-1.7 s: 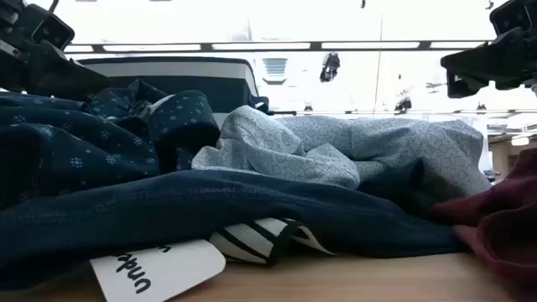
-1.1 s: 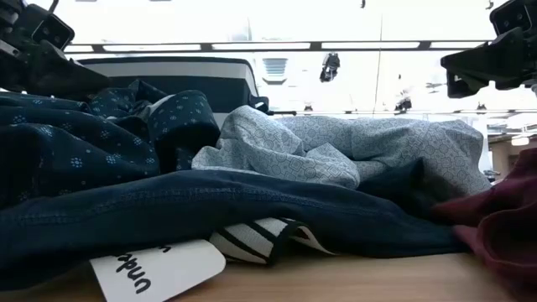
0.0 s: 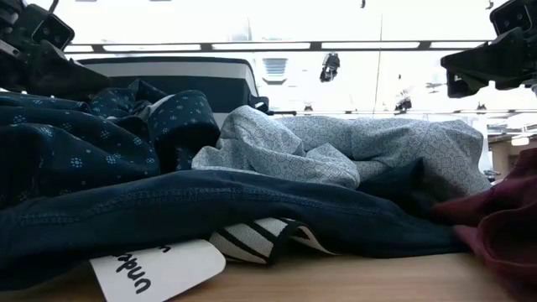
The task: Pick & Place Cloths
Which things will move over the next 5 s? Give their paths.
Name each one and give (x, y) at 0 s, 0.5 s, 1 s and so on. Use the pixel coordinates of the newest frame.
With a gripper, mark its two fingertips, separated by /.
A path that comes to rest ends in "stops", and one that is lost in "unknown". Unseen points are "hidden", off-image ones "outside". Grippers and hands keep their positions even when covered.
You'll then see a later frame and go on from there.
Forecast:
maroon garment: (502, 223) (502, 223) (502, 223) (502, 223) (502, 223) (502, 223) (502, 223) (502, 223) (502, 227) (503, 234) (503, 234)
robot's right gripper: (443, 63)/(442, 63) (441, 33)/(441, 34) outside outside (429, 20)/(429, 20) (415, 17)/(414, 17) outside (529, 28)/(451, 74) outside/(505, 200) outside outside

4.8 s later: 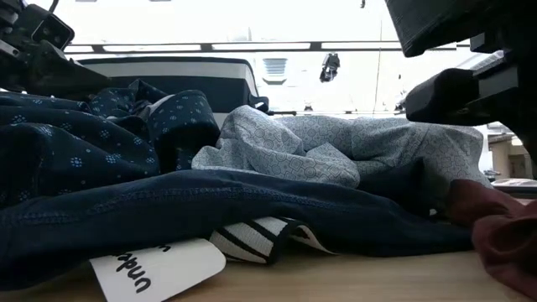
robot's right gripper: outside (489, 78)/(483, 78) outside outside outside outside outside outside outside outside (392, 66)/(349, 82)

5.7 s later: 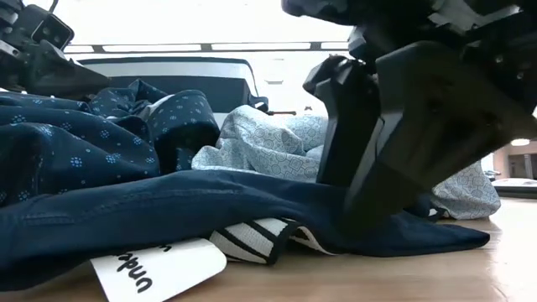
navy Puma underwear with tag: (225, 221) (245, 205) (286, 167) (345, 121) (429, 70) (469, 23) hidden hidden hidden hidden hidden
light blue patterned garment: (352, 161) (353, 161) (355, 156) (352, 153) (342, 163) (357, 171) stops
robot's right gripper: (342, 223)/(320, 205) (329, 208)/(329, 208) (349, 49)/(349, 49) outside outside outside outside outside outside outside outside

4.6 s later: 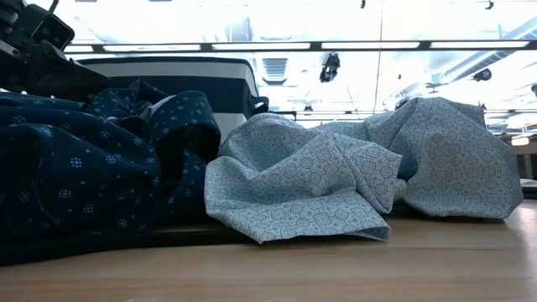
robot's left gripper: (103, 82)/(102, 81) (103, 82)/(102, 81) (103, 82)/(102, 81) (103, 82)/(102, 81) (103, 82)/(102, 81) (110, 66)/(109, 65) (123, 37)/(122, 35) (117, 2)/outside outside (138, 17)/outside (102, 117)/(56, 117)
robot's right gripper: outside outside outside outside outside outside (399, 5)/(399, 5) (431, 25)/(431, 25) (436, 67)/(436, 67) (437, 80)/(437, 80) (437, 80)/(437, 80)

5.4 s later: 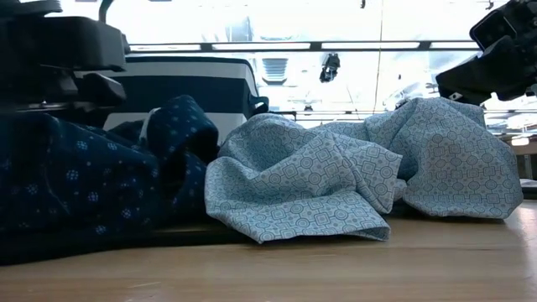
navy dotted garment: (104, 172) (109, 172) (103, 134) (121, 96) (132, 70) (130, 54) (124, 59) (121, 61) (120, 61) (118, 67) (118, 68)
robot's left gripper: (99, 191)/(58, 217) (92, 182)/(89, 183) (137, 47)/(136, 48) outside outside outside (193, 10)/(195, 12) (172, 44)/(179, 47) (189, 26)/(196, 27) (173, 34)/(172, 41) (117, 74)/(107, 89)

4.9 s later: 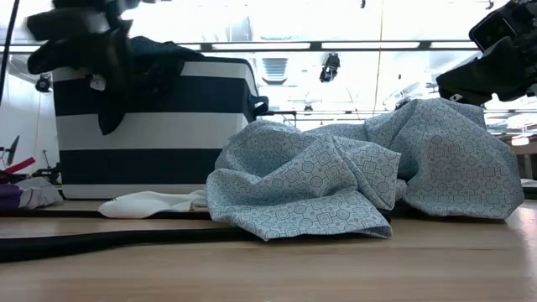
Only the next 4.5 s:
navy dotted garment: (118, 68) (119, 68) (124, 61) (134, 61) (138, 63) (139, 65) hidden hidden hidden hidden
robot's left gripper: (128, 63)/(119, 76) (117, 93)/(110, 111) (147, 69)/(142, 80) (167, 10)/(167, 12) outside (134, 60)/(134, 60) (132, 61)/(132, 62) outside outside outside

